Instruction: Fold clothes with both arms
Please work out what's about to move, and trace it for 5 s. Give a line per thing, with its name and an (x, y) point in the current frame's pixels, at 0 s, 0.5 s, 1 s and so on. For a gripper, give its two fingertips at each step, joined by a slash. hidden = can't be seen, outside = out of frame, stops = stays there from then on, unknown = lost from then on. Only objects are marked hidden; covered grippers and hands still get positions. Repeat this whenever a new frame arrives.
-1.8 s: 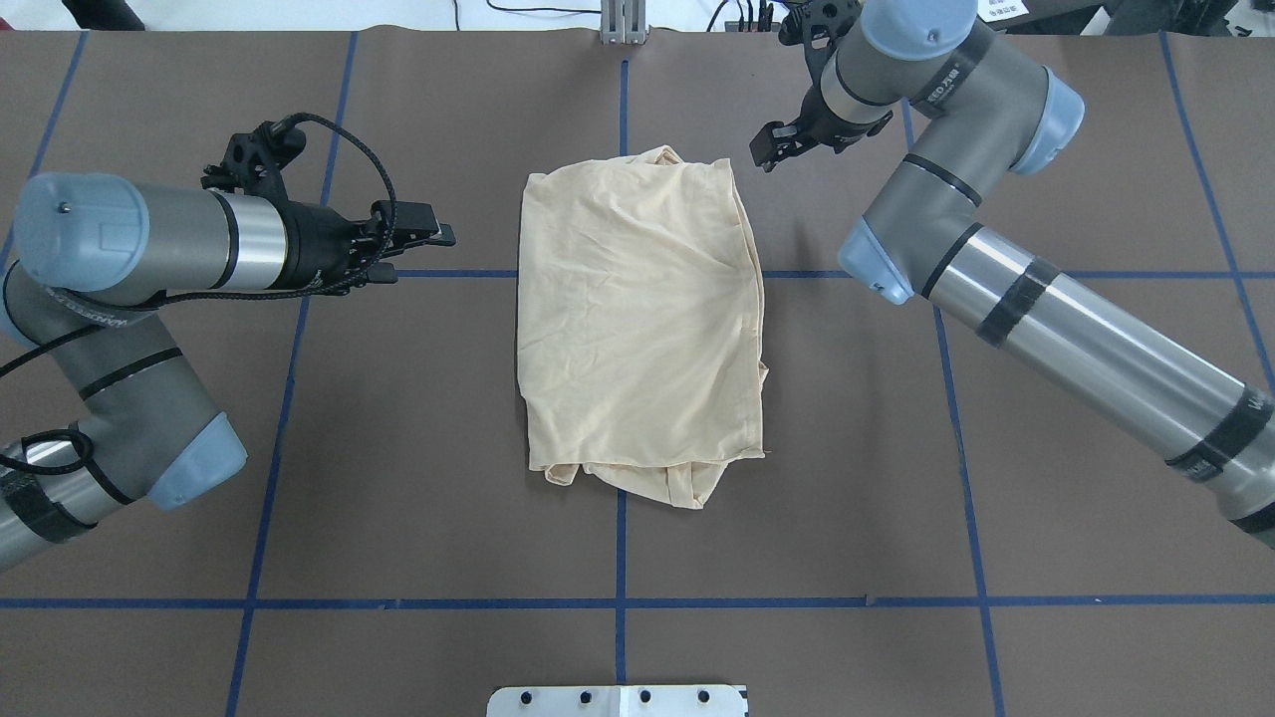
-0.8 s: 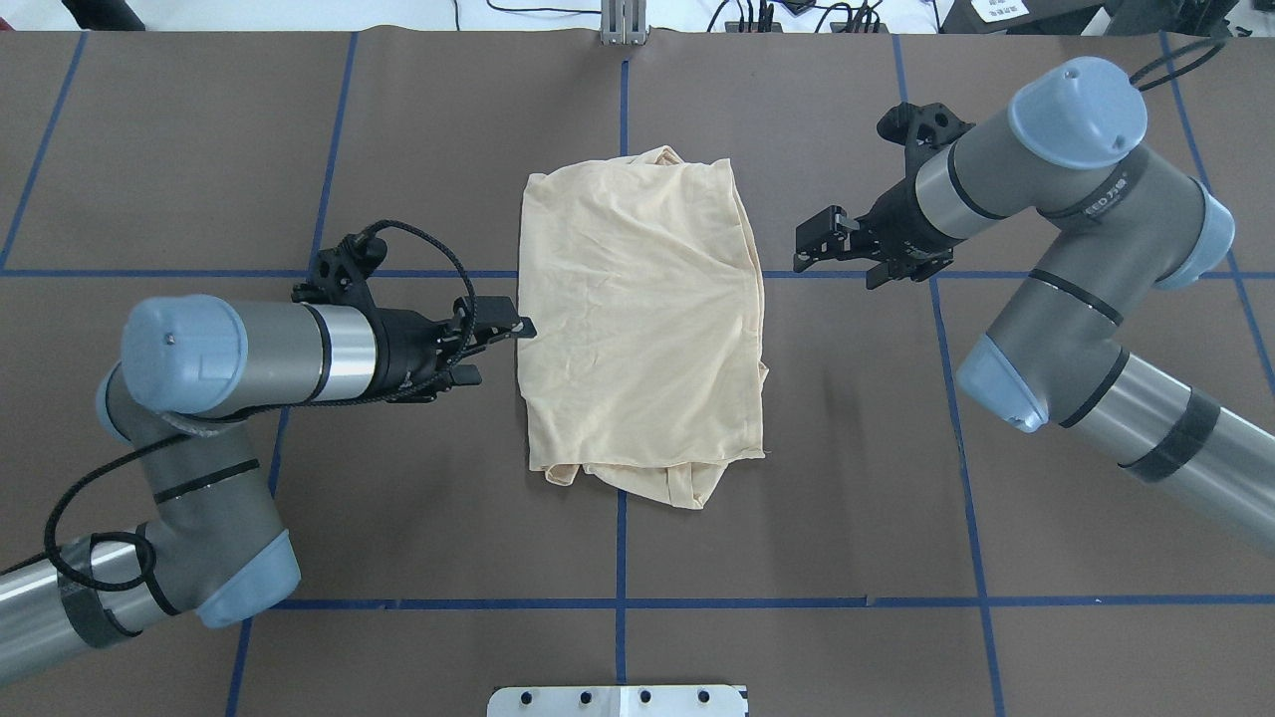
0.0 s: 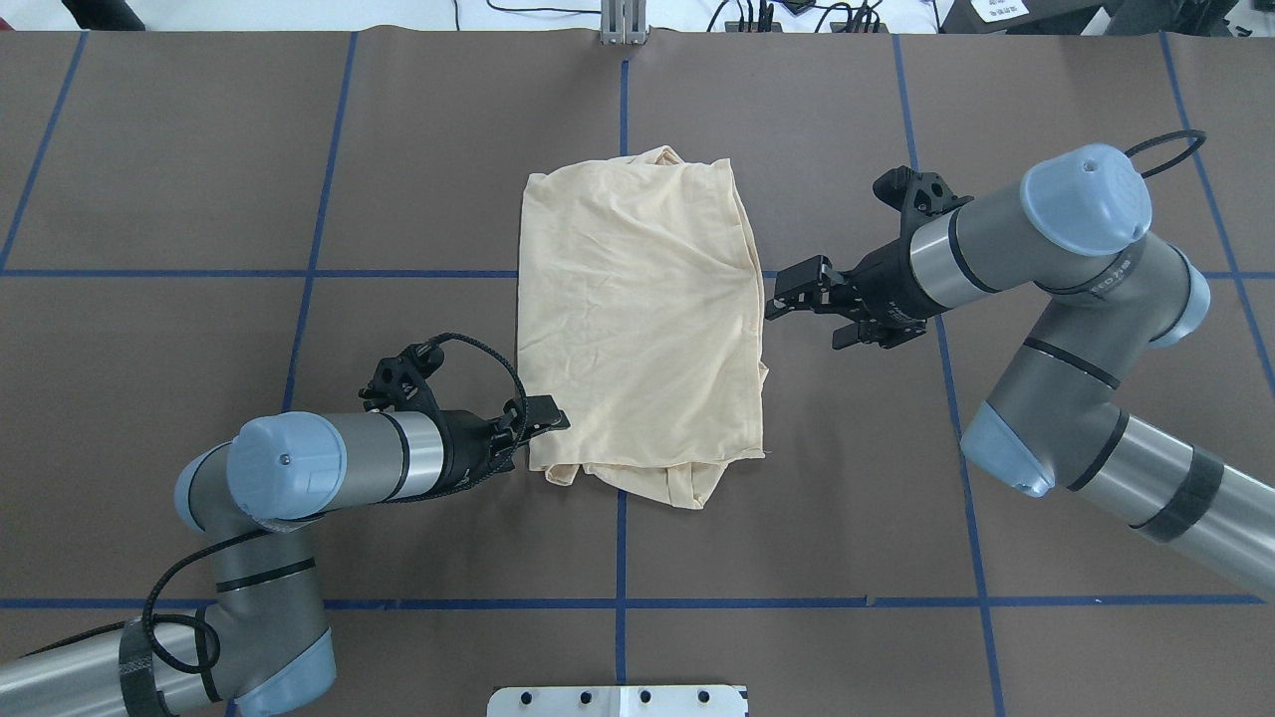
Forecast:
robot's left gripper: (514, 457)/(564, 420) (525, 455)/(570, 422) (539, 448)/(566, 429) (554, 437)/(556, 436) stops
robot's right gripper: (769, 312)/(831, 339) (770, 311)/(832, 338) (773, 313)/(835, 340) (773, 319)/(834, 347) (727, 369)/(789, 399) (678, 426)/(742, 457) (672, 440)/(737, 473) (669, 441)/(737, 474) (667, 438)/(736, 466) (676, 442)/(745, 470) (680, 444)/(746, 471)

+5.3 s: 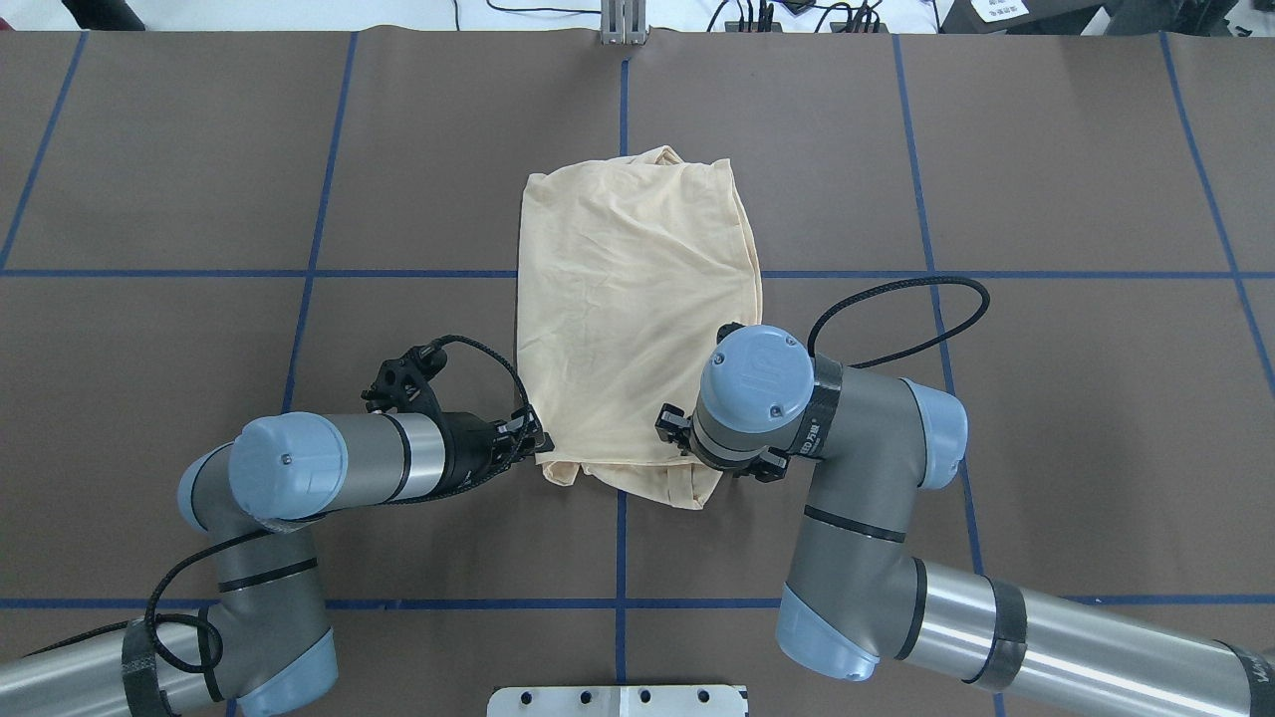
cream garment: (640, 325) (640, 326) (642, 329) (647, 347) (651, 390) (643, 423) (640, 425) (644, 381) (645, 359) (644, 352) (643, 348)
robot's left gripper: (548, 442)/(549, 441) (547, 442)/(549, 441) (548, 442)/(549, 441) (552, 444)/(554, 443) (553, 515)/(555, 514) (548, 585)/(550, 584) (556, 558)/(557, 557) (549, 432)/(550, 431) (547, 329)/(548, 328) (530, 300)/(532, 298) (549, 293)/(556, 286)
robot's right gripper: (685, 447)/(742, 470) (695, 453)/(732, 468) (709, 459)/(714, 461) (721, 470)/(725, 472) (715, 529)/(721, 531) (730, 582)/(736, 584) (716, 522)/(721, 524) (730, 409)/(735, 411) (720, 316)/(725, 318) (700, 273)/(704, 275) (695, 265)/(708, 271)

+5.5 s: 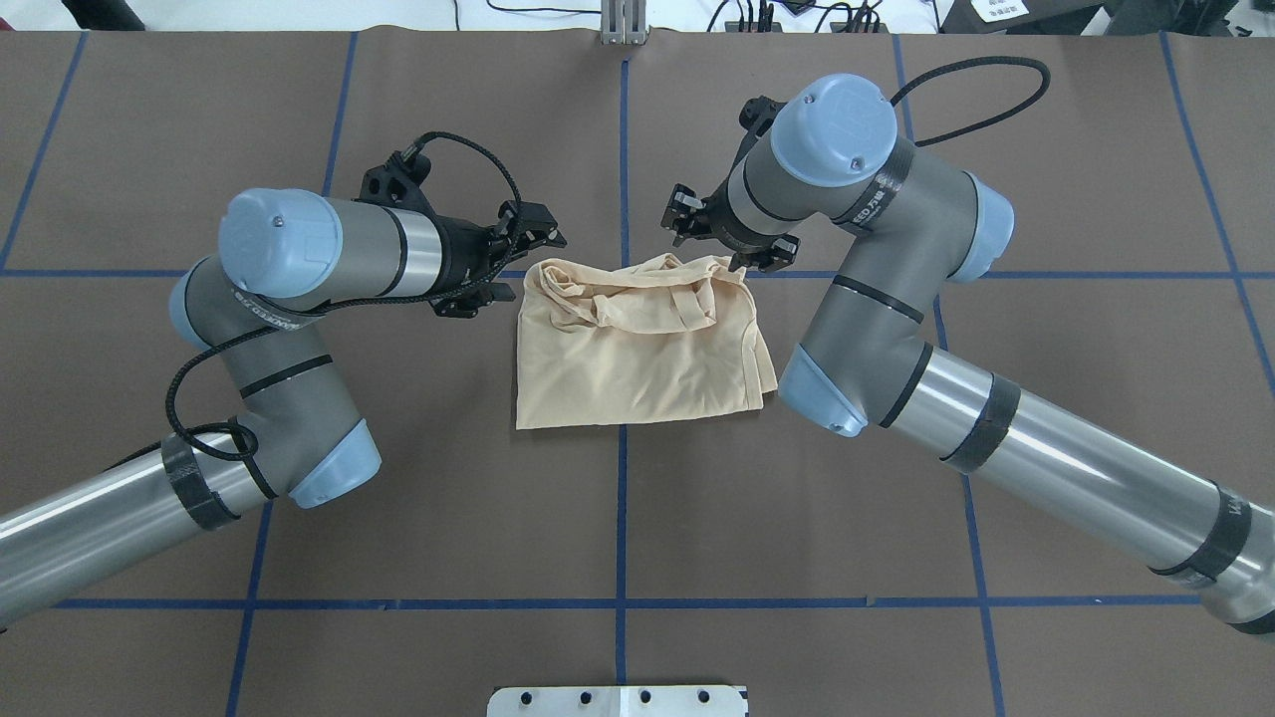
robot's left gripper: (495, 279)/(542, 228) (456, 278)/(503, 225) (435, 293)/(483, 241) (428, 297)/(476, 245) (424, 300)/(471, 249) (422, 302)/(470, 251) (423, 300)/(470, 249) (385, 285)/(437, 242) (243, 247)/(304, 227) (52, 163)/(127, 174) outside
robot's right gripper: (679, 228)/(740, 255) (656, 276)/(727, 303) (627, 366)/(704, 372) (618, 374)/(691, 362) (604, 339)/(675, 328) (605, 287)/(673, 278) (627, 233)/(695, 223) (651, 187)/(722, 180) (774, 153)/(849, 147) (991, 140)/(1070, 124) (1171, 167)/(1255, 150)

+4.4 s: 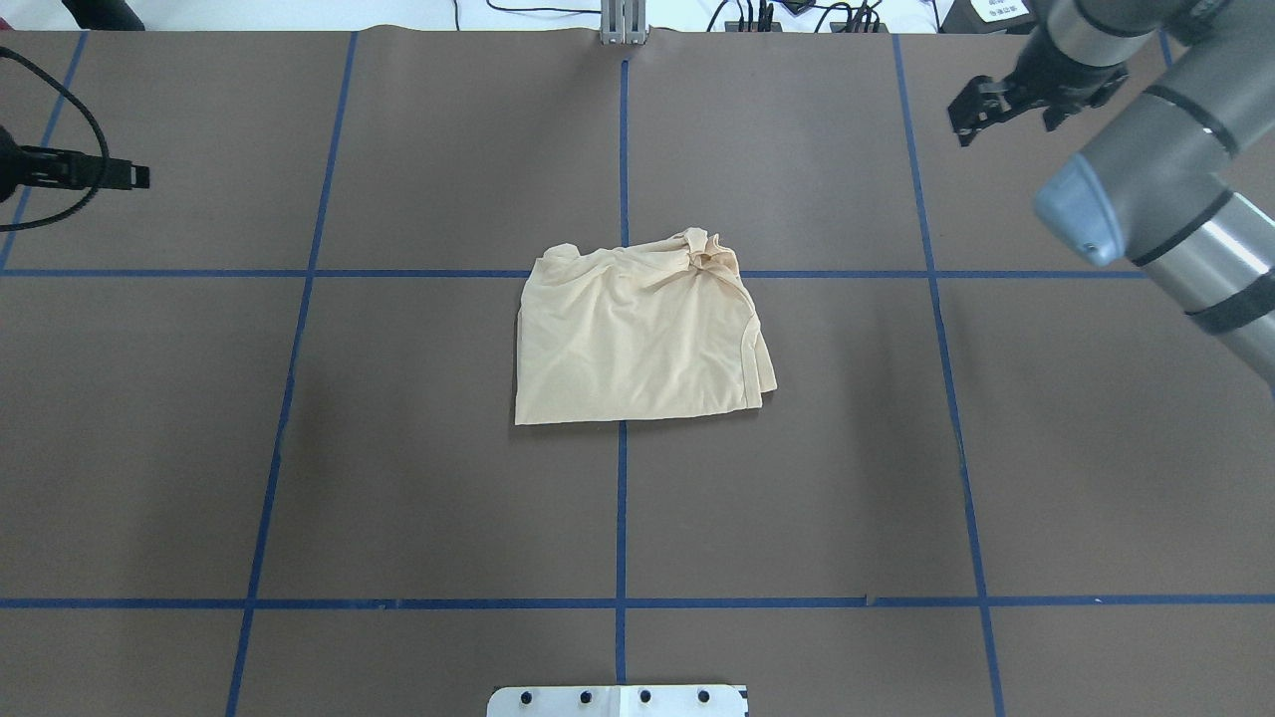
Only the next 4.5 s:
robot's left gripper: (78, 173)/(151, 181) outside outside outside outside outside outside outside outside outside
robot's right gripper: (961, 141)/(1040, 126) (1155, 163)/(1238, 145) (1267, 206)/outside outside outside outside outside outside stops

